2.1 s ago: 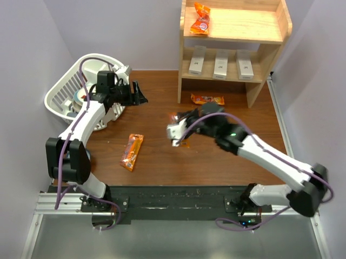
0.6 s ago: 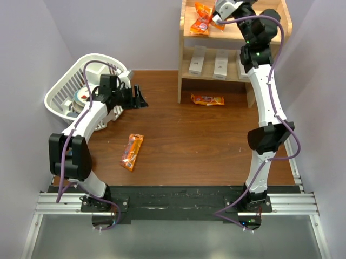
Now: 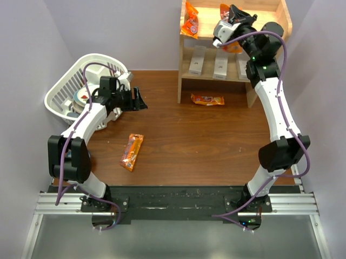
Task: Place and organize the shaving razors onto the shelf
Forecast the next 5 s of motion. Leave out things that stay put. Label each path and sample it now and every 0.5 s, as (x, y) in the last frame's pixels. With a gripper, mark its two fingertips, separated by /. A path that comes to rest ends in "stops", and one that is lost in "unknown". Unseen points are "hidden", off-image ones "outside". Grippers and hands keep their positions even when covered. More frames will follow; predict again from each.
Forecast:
orange razor pack: (229, 28) hidden hidden (223, 17) (223, 22) (220, 21) (216, 20) (214, 19) stops
robot's left gripper: (137, 107)/(147, 107) (138, 107)/(147, 107) (138, 108)/(147, 108) (138, 111)/(148, 110) (140, 112)/(149, 111) (141, 112)/(150, 112) (140, 112)/(149, 112) (141, 113)/(150, 113) (141, 113)/(150, 113) (131, 125)/(143, 128) (124, 144)/(136, 148)
robot's right gripper: (231, 6)/(231, 6) outside outside (224, 11)/(224, 11) (217, 41)/(217, 41) (216, 40)/(216, 40) (212, 35)/(212, 35) (211, 35)/(211, 34) (214, 43)/(217, 30) (203, 110)/(207, 93) (197, 127)/(203, 110)

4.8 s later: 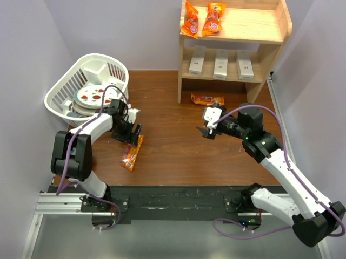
orange razor pack: (132, 152) (131, 151) (137, 130) (149, 129) (154, 129) (158, 128) (184, 96) (218, 57) (239, 3) hidden (247, 15)
robot's left gripper: (124, 141)/(136, 145) (132, 145)/(133, 145) (138, 124)/(140, 125) (151, 122)/(152, 124) (154, 122)/(156, 125) (156, 123)/(157, 125) (147, 110)/(154, 117) (148, 104)/(155, 112) (147, 107)/(154, 115) (144, 107)/(152, 114) (144, 108)/(152, 114)
robot's right gripper: (197, 126)/(202, 110) (194, 129)/(200, 113) (177, 123)/(184, 112) (163, 110)/(171, 104) (158, 118)/(164, 112) (160, 115)/(161, 114) (186, 90)/(186, 90) (233, 33)/(233, 33) outside outside (253, 11)/(253, 11)

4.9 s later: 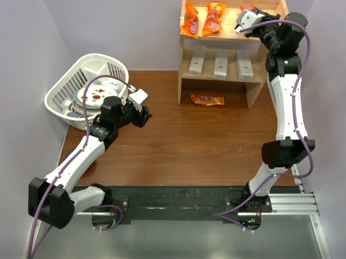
orange razor pack: (248, 15) (244, 20) (245, 19) (244, 20) (242, 20) (238, 18) (239, 20) stops
robot's left gripper: (144, 107)/(151, 114) (145, 108)/(152, 115) (145, 109)/(152, 116) (145, 109)/(153, 116) (146, 109)/(153, 116) (146, 109)/(153, 116) (146, 109)/(154, 116) (146, 109)/(154, 116) (146, 109)/(154, 116) (144, 109)/(153, 116) (136, 114)/(145, 120)
robot's right gripper: (254, 8)/(254, 8) (249, 17)/(249, 17) (244, 24)/(244, 24) (241, 25)/(241, 25) (239, 29)/(239, 29) (232, 34)/(232, 34) (234, 33)/(234, 33) (234, 35)/(236, 28) (233, 49)/(240, 30) (196, 113)/(199, 99) (183, 117)/(186, 107)

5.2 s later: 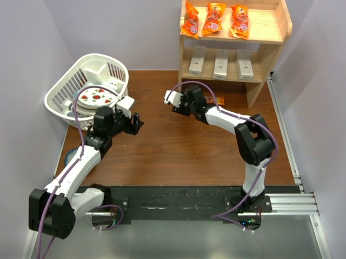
robot's right gripper: (182, 108)/(185, 99) (186, 106)/(189, 99) (193, 107)/(193, 107) (196, 119)/(198, 111) (190, 109)/(192, 99) (192, 104)/(192, 104) (202, 114)/(204, 106) (218, 119)/(220, 111) (219, 114)/(220, 110) (219, 114)/(220, 105) (212, 107)/(212, 107)

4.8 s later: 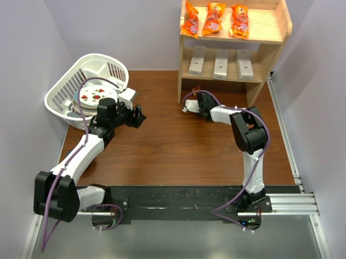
orange razor pack: (202, 99) hidden (180, 135) (180, 135) (180, 132) (178, 132) (177, 136) (179, 134) (179, 137) stops
robot's left gripper: (135, 112)/(145, 117) (133, 111)/(143, 116) (126, 119)/(139, 124) (137, 139)/(137, 139) (139, 131)/(139, 131) (139, 130)/(141, 130) (139, 127)/(141, 127) (137, 126)/(141, 126) (135, 128)/(139, 128) (134, 127)/(140, 128) (131, 128)/(137, 128)
robot's right gripper: (214, 109)/(215, 103) (201, 119)/(201, 119) (175, 156)/(177, 146) (183, 145)/(183, 144) (184, 145)/(184, 145) (193, 136)/(193, 135) (194, 138)/(194, 137) (192, 133)/(193, 131) (191, 130)/(193, 127) (198, 152)/(197, 140) (186, 155)/(185, 144)

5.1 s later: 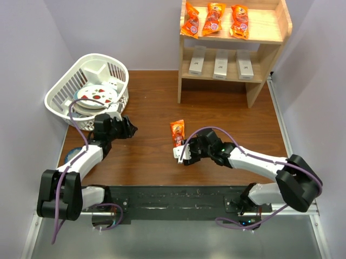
orange razor pack: (179, 138) (179, 138) (181, 135) (177, 116) (222, 37) hidden (259, 9) (267, 11) (271, 16) (269, 18) (270, 19)
robot's left gripper: (130, 128)/(136, 128) (128, 129)/(135, 128) (128, 130)/(135, 130) (128, 125)/(135, 125) (129, 121)/(136, 120) (129, 122)/(136, 122) (129, 122)/(136, 122) (129, 124)/(136, 124) (130, 126)/(137, 126) stops
robot's right gripper: (185, 155)/(183, 144) (182, 154)/(181, 146) (181, 149)/(181, 149) (177, 115)/(177, 115) (223, 35)/(223, 35) outside outside outside (277, 18)/(277, 18) (268, 35)/(268, 35) (271, 34)/(271, 33)

